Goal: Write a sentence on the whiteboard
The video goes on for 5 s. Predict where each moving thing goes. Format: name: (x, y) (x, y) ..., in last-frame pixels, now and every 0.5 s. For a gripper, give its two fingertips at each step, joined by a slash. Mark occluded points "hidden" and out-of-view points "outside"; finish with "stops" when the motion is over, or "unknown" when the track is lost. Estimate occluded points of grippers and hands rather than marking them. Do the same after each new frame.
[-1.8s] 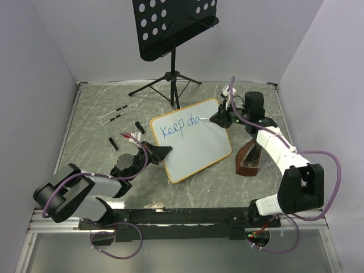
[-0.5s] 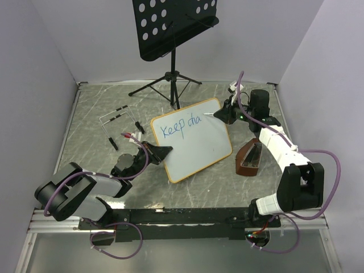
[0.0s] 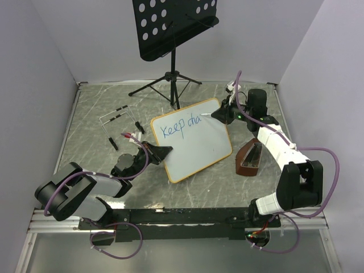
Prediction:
white marker pen: (211, 115) (210, 117) (212, 121) (211, 122) (217, 115) (219, 114) (219, 112) (216, 112) stops
robot's right gripper: (211, 115)/(212, 113) (211, 117)/(212, 116) (213, 120)/(214, 119) (212, 122)/(213, 121) (218, 115)/(219, 114) (220, 114)/(221, 113) (219, 112)/(221, 110) (215, 113)/(217, 112) stops

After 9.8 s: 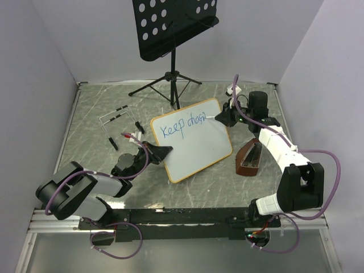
white marker pen: (215, 117) (215, 114) (216, 115) (218, 116) (219, 112) (218, 111) (218, 113) (218, 115) (219, 111) (220, 110) (220, 114)
robot's right gripper: (215, 117)/(216, 116) (215, 112)/(216, 111) (217, 115)/(218, 114) (221, 115)/(222, 114) (220, 112)/(221, 111) (219, 110)/(220, 110) (219, 115)/(220, 114) (219, 115)/(221, 114) (220, 112)/(222, 111) (220, 110)/(222, 109) (220, 114)/(222, 113)

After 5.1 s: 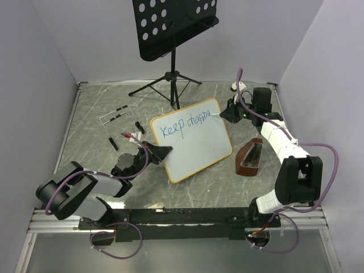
white marker pen: (220, 114) (218, 123) (216, 116) (209, 137) (206, 146) (206, 146) (205, 143) (198, 142) stops
robot's right gripper: (220, 115)/(222, 114) (221, 125)/(222, 123) (216, 117)/(217, 115) (210, 137)/(210, 135) (208, 146)/(208, 145) (208, 146)/(208, 144) (207, 143)/(208, 141) (198, 142)/(199, 140) stops

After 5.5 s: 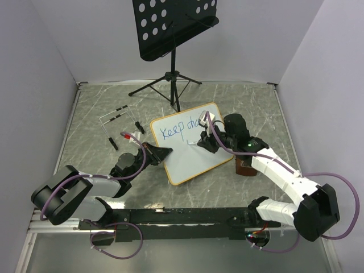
white marker pen: (197, 143) (200, 151) (198, 147) (196, 145) (196, 143) (197, 145) (196, 146) (195, 148) (196, 151) (198, 151) (198, 148)
robot's right gripper: (198, 143)/(199, 142) (200, 151)/(200, 150) (198, 147)/(199, 146) (196, 142)/(197, 140) (196, 144)/(197, 142) (197, 145)/(198, 143) (197, 146)/(198, 145) (196, 148)/(196, 146) (196, 154)/(197, 152) (198, 152)/(199, 150) (198, 147)/(199, 146)

